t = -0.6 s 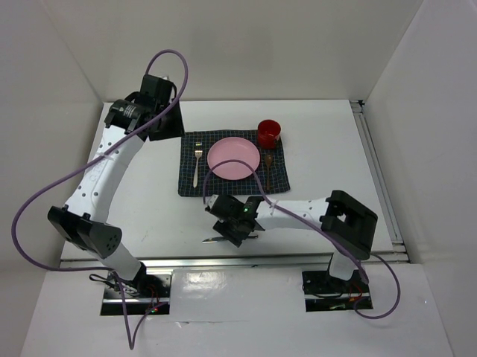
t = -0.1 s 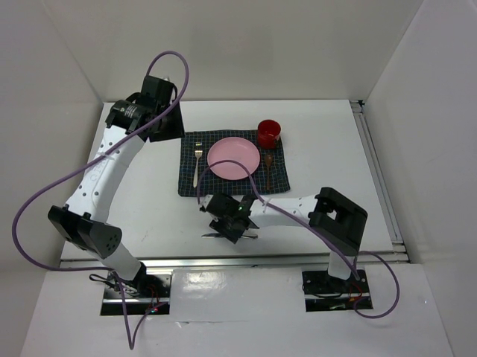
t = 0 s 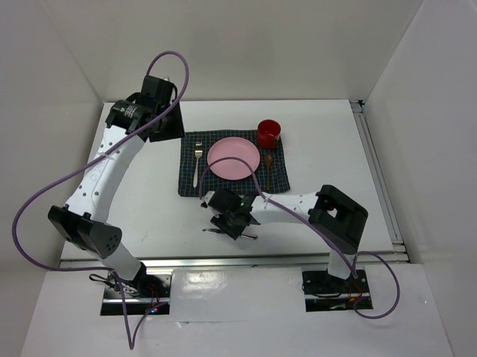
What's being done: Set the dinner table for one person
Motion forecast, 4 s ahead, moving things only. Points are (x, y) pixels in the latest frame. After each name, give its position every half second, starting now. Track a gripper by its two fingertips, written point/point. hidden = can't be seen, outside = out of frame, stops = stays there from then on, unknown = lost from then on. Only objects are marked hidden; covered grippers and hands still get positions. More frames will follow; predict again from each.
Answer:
silver table knife: (230, 234) (231, 226) (234, 219) (254, 189) (262, 175) (266, 166) (264, 167) (263, 172) (263, 173)
robot's right gripper: (231, 235)/(236, 228) (233, 230)/(234, 228) (235, 220)/(237, 218) (254, 191)/(256, 190) (267, 167)/(269, 167) (266, 168)/(268, 168) (262, 169)/(265, 169) (261, 167)/(267, 167) (305, 152)/(329, 162)

